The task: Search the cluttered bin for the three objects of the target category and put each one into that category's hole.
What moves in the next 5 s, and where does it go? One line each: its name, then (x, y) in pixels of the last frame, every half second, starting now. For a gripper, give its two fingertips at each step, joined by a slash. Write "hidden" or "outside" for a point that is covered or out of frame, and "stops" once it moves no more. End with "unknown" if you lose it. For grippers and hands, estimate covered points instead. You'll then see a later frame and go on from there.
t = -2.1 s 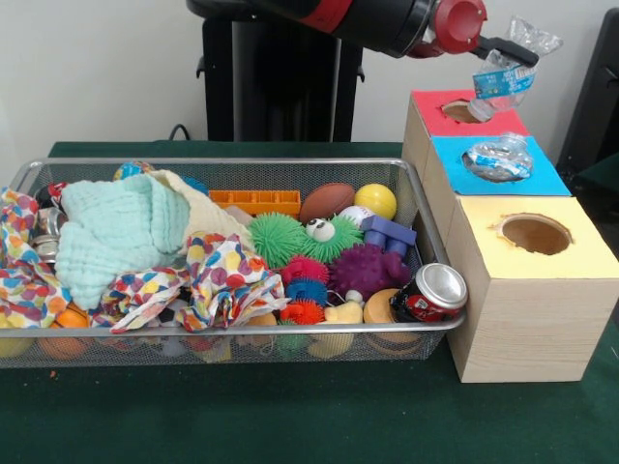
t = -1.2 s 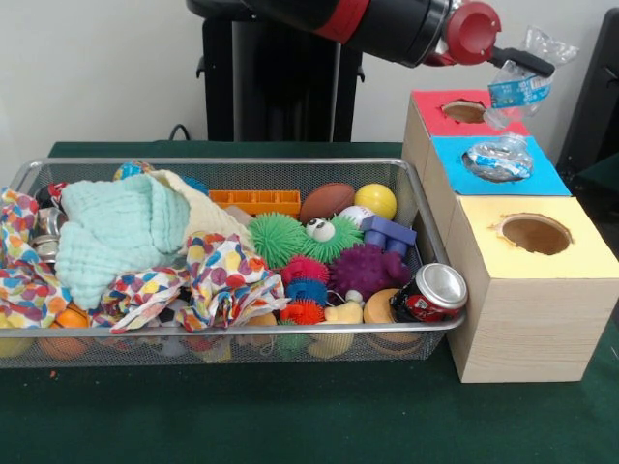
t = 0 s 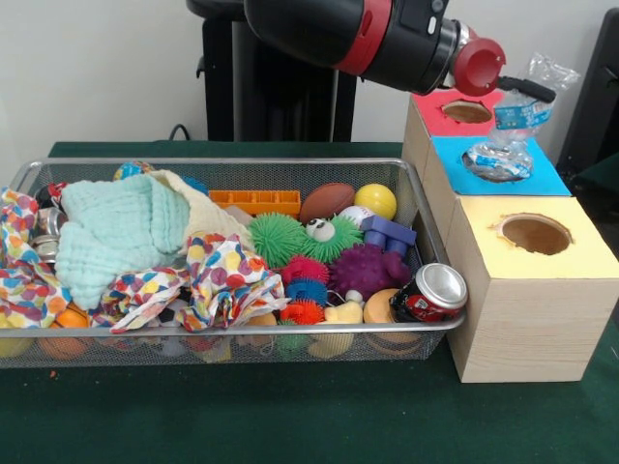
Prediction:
crushed clear plastic bottle with blue label: (529, 104) (524, 112) (521, 119) (513, 129) (507, 138) (509, 141) (510, 142) (510, 131) (493, 113) (478, 112) (480, 115)
gripper: (541, 101)/(527, 99) (537, 108)/(523, 105) (533, 115)/(520, 111) (524, 128)/(512, 122) (516, 140)/(506, 133) (519, 141)/(504, 132) (520, 140)/(505, 131) (526, 123)/(508, 117) (507, 101)/(488, 98) (492, 100)/(474, 98) (493, 103)/(475, 100)

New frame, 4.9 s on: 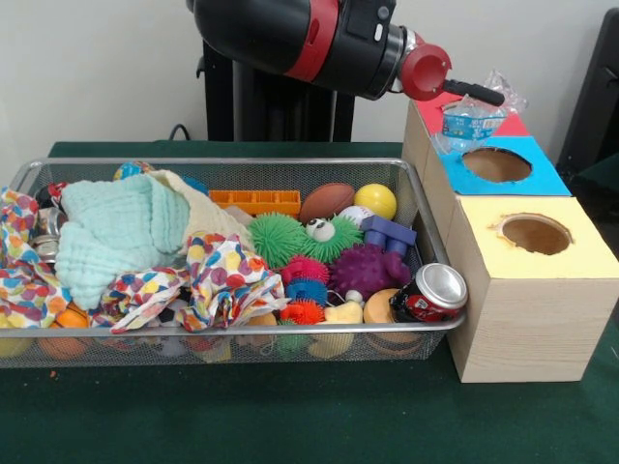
crushed clear plastic bottle with blue label: (478, 115) (498, 116) (518, 115) (523, 115) (522, 117) (520, 124) (517, 130) (513, 138) (511, 144) (512, 151) (513, 154)
gripper: (492, 103)/(474, 100) (511, 104)/(493, 101) (535, 103)/(515, 100) (539, 103)/(519, 100) (538, 105)/(518, 101) (535, 113)/(516, 108) (532, 119)/(514, 113) (527, 129)/(510, 121) (529, 139)/(512, 130) (531, 147)/(515, 138) (531, 148)/(515, 139)

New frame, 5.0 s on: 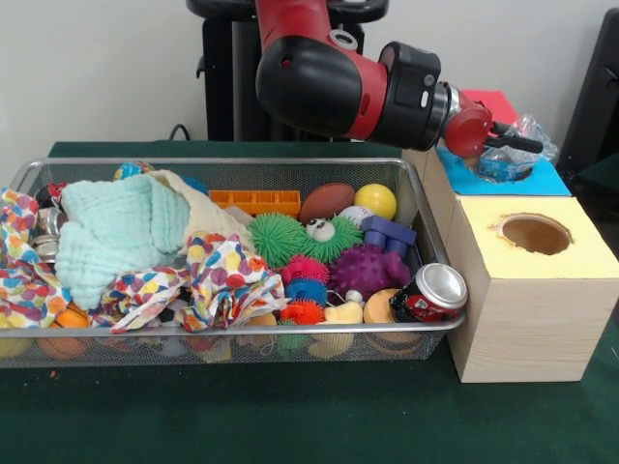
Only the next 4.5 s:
crushed clear plastic bottle with blue label: (513, 154) (504, 149) (489, 138) (472, 127) (466, 128) (470, 133) (479, 139) (487, 148) (502, 152) (506, 155)
gripper: (531, 148)/(515, 139) (522, 147)/(506, 138) (490, 136)/(473, 130) (459, 131)/(444, 126) (456, 137)/(441, 131) (459, 147)/(443, 143) (469, 147)/(452, 142) (478, 147)/(460, 142) (495, 151)/(478, 146) (507, 154)/(488, 148)

